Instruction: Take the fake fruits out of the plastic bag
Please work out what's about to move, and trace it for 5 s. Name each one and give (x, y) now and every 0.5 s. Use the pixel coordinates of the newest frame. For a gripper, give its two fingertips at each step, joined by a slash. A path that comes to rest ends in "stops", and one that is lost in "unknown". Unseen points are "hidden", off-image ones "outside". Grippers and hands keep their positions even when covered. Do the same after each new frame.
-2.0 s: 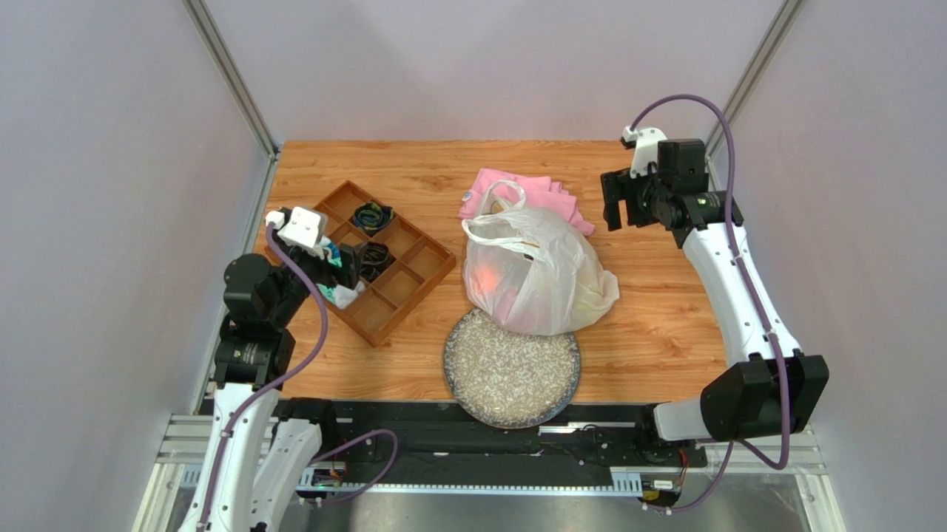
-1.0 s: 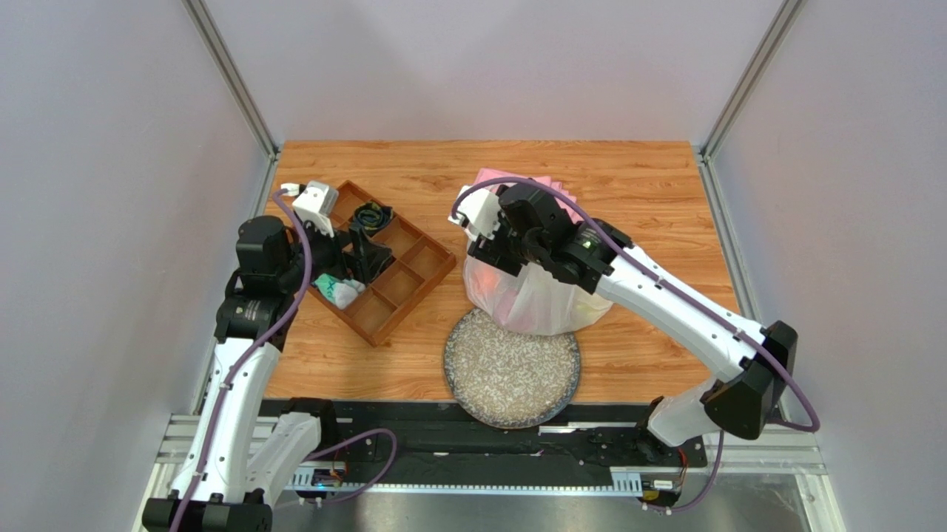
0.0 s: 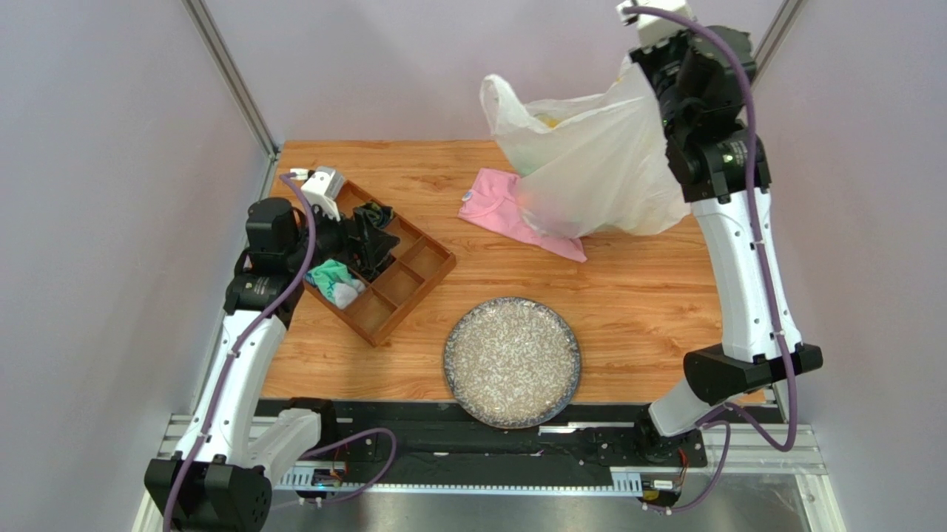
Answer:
white plastic bag: (595, 158) (684, 232) (721, 265) (725, 266) (727, 266) (727, 266) (727, 266) (726, 266) (725, 266) (716, 262) (605, 262)
small green toy watermelon: hidden hidden (697, 210) hidden (692, 214) (686, 208) (682, 216) hidden (681, 211) (669, 219) (558, 276)
toy orange: hidden hidden (704, 226) hidden hidden (687, 230) (684, 233) hidden (685, 232) (681, 244) (566, 244)
pink cloth: (527, 211) (527, 211) (527, 211) (527, 211) (527, 211) (527, 211) (527, 211) (527, 211) (527, 211) (527, 211) (505, 200)
robot's left gripper: (366, 228)/(397, 237) (369, 224)/(399, 233) (371, 230)/(400, 238) (371, 234)/(401, 242) (371, 234)/(400, 241) (372, 235)/(402, 241) (377, 233)/(405, 238) (381, 236)/(408, 241) (376, 242)/(405, 249) (383, 235)/(410, 241) (423, 218)/(447, 229)
robot's right gripper: (680, 38)/(680, 38) (726, 195)/(726, 195) (688, 154)/(742, 147) (625, 150)/(655, 149) (661, 154)/(689, 155) (672, 162)/(693, 163) (598, 165)/(598, 165) (621, 166)/(663, 165) (647, 168)/(670, 167) (624, 163)/(624, 163) (573, 227)/(610, 218)

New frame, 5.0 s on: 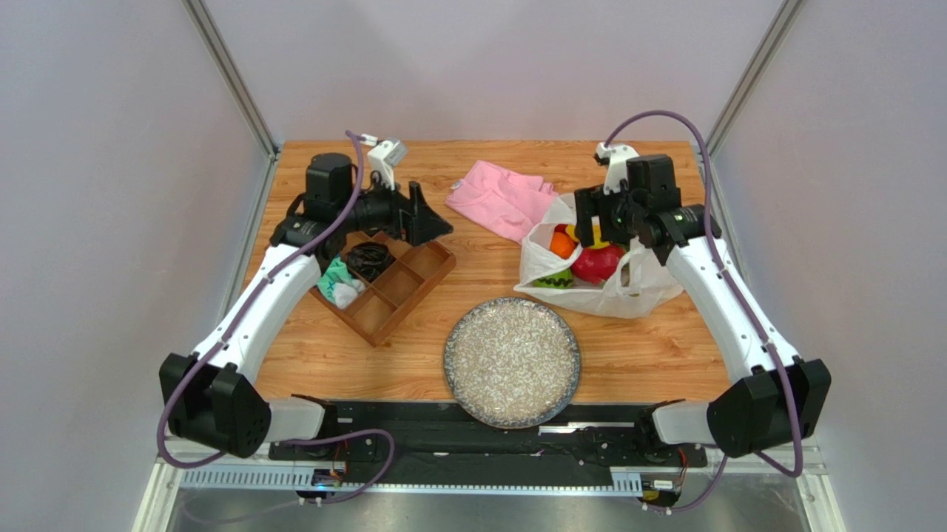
small green toy watermelon: (555, 278) (556, 276) (557, 274) (565, 276) (560, 284) (559, 285) (559, 283) (555, 273) (547, 303) (539, 352) (540, 354)
yellow toy banana bunch: hidden (616, 257) (619, 260) (626, 271) stops
robot's left gripper: (429, 215)/(453, 228) (521, 221)/(536, 248) (561, 241)/(576, 261) (548, 235)/(548, 235) (544, 248)/(544, 248) (526, 255)/(526, 255) (524, 262)/(524, 262) (524, 262)/(524, 262) (515, 240)/(515, 240) (515, 247)/(515, 247) (510, 252)/(510, 252)
robot's right gripper: (576, 232)/(612, 223) (601, 258)/(637, 249) (610, 277)/(635, 271) (665, 314)/(688, 299) (600, 271)/(615, 251) (573, 282)/(582, 254) (564, 291)/(571, 259) (564, 274)/(571, 252) (560, 346)/(557, 313) (550, 367)/(544, 336) (546, 328)/(545, 280)

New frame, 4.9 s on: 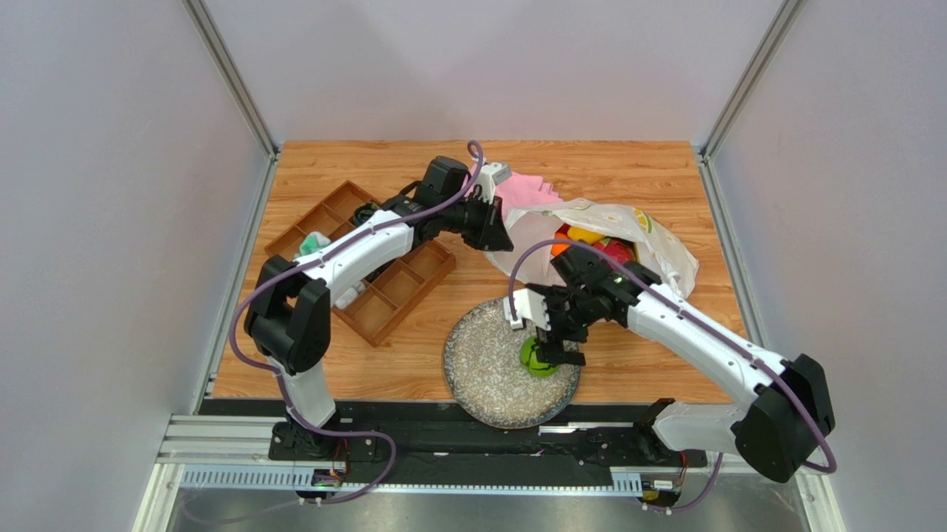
red toy dragon fruit: (610, 257) (608, 266) (600, 266) (608, 263) (605, 262) (586, 270) (578, 273) (575, 270) (571, 269) stops
robot's right gripper: (552, 363)/(544, 318) (576, 273)/(589, 238) (590, 265)/(601, 228) (601, 276)/(610, 239) (598, 266)/(608, 236) (575, 226)/(588, 203) (577, 273)/(593, 239) (582, 283)/(585, 245) (581, 262)/(582, 246) (573, 269)/(583, 229) (570, 276)/(571, 240)

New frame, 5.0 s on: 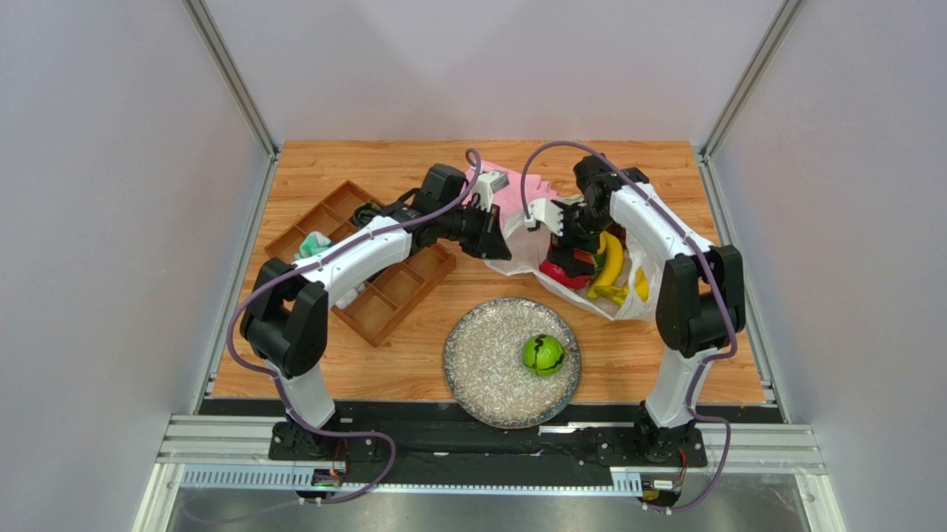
red toy dragon fruit: (567, 269) (564, 265) (540, 267) (505, 306) (487, 332) stops
yellow toy banana bunch: (613, 267) (613, 267) (612, 273) (607, 276) (610, 262) hidden (620, 281) (617, 286) (614, 277) stops
robot's left gripper: (511, 257)/(511, 257) (510, 258)/(510, 258) (515, 251)/(515, 251) (515, 243)/(515, 243) (504, 233)/(504, 233) (502, 235)/(502, 235) (500, 239)/(500, 239) (513, 260)/(513, 260) stops
robot's right gripper: (570, 276)/(571, 240) (573, 279)/(572, 251) (577, 262)/(583, 224) (524, 320)/(519, 282) (503, 344)/(492, 311) (495, 325)/(484, 282) (579, 253)/(585, 234) (619, 332)/(631, 304) (596, 276)/(609, 246) (608, 287)/(618, 257) (613, 306)/(619, 289)

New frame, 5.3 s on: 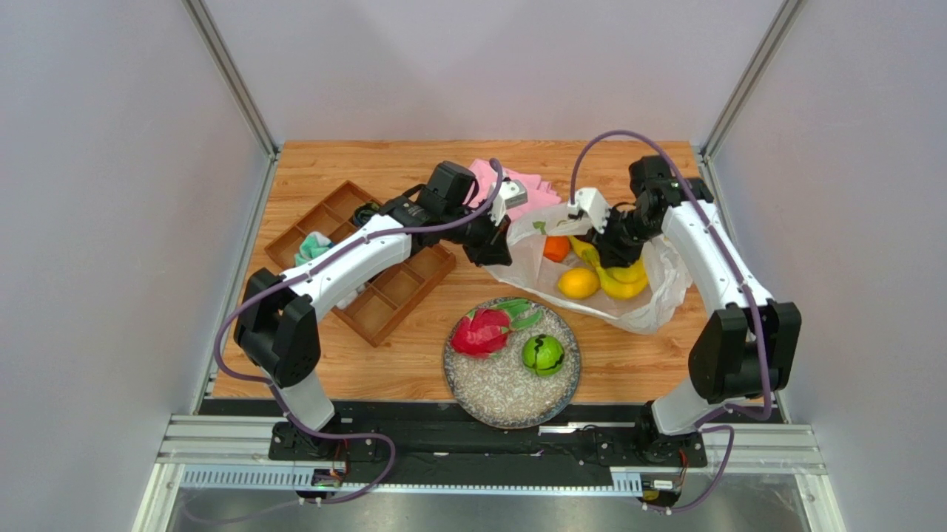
small green toy watermelon: (543, 355) (543, 355) (543, 355) (543, 354) (546, 348) (547, 340) stops
yellow toy banana bunch: (614, 266) (591, 235) (551, 293) (515, 370) (522, 403) (508, 397) (516, 395) stops
single yellow toy banana: (618, 282) (602, 257) (606, 281) (607, 288) hidden (605, 287) (605, 287) (605, 287) (604, 287) (602, 287) hidden
robot's left gripper: (511, 262)/(511, 262) (506, 225)/(520, 247) (455, 174)/(481, 210) (376, 208)/(406, 245) (361, 237)/(392, 271) (370, 250)/(398, 281) (376, 255)/(402, 285) (409, 226)/(433, 259) (467, 209)/(492, 234) (499, 234)/(499, 234) (503, 236)/(503, 236)
robot's right gripper: (603, 266)/(605, 261) (582, 221)/(585, 215) (536, 251)/(537, 243) (498, 364)/(498, 357) (494, 393)/(496, 388) (469, 386)/(478, 376) (450, 367)/(466, 345) (568, 222)/(587, 208) (592, 263)/(622, 240) (594, 286)/(617, 263) (607, 285)/(615, 276)

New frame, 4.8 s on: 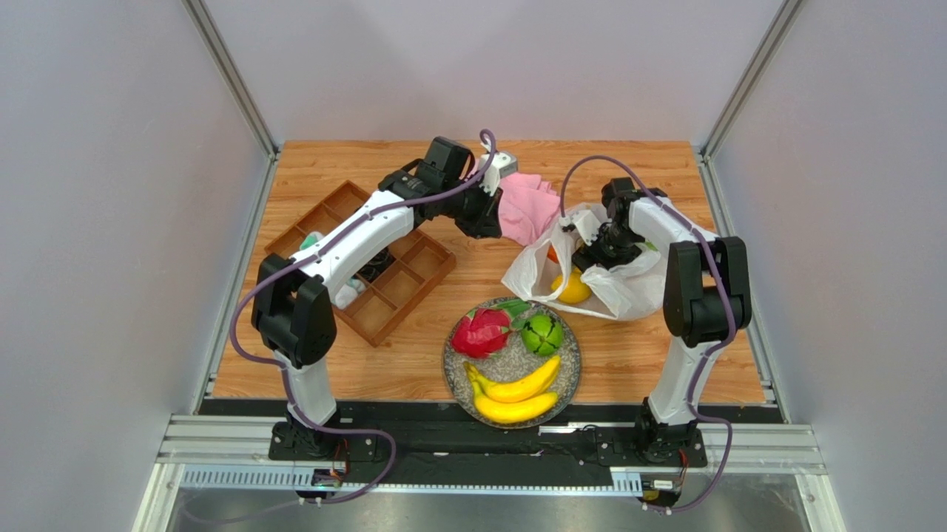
small green toy watermelon: (542, 335) (542, 335) (542, 335) (542, 335) (542, 335) (542, 335) (542, 335) (538, 342) (530, 356) stops
single yellow toy banana: hidden (602, 238) (565, 277) (541, 300) (551, 284) (562, 305) (566, 323) (563, 320) (556, 332) stops
robot's left gripper: (501, 235)/(501, 235) (505, 233)/(505, 233) (505, 220)/(508, 223) (494, 217)/(498, 221) (488, 221)/(493, 226) (490, 222)/(495, 227) (492, 222)/(498, 228) (493, 223)/(498, 228) (496, 224)/(502, 229) (493, 214)/(512, 235) (499, 252)/(507, 287)
robot's right gripper: (600, 295)/(618, 275) (605, 256)/(614, 245) (582, 266)/(588, 251) (542, 311)/(543, 300) (557, 294)/(562, 284) (560, 303)/(563, 291) (571, 337)/(576, 327) (567, 317)/(573, 309) (549, 339)/(567, 321) (553, 270)/(566, 236) (576, 294)/(592, 279)

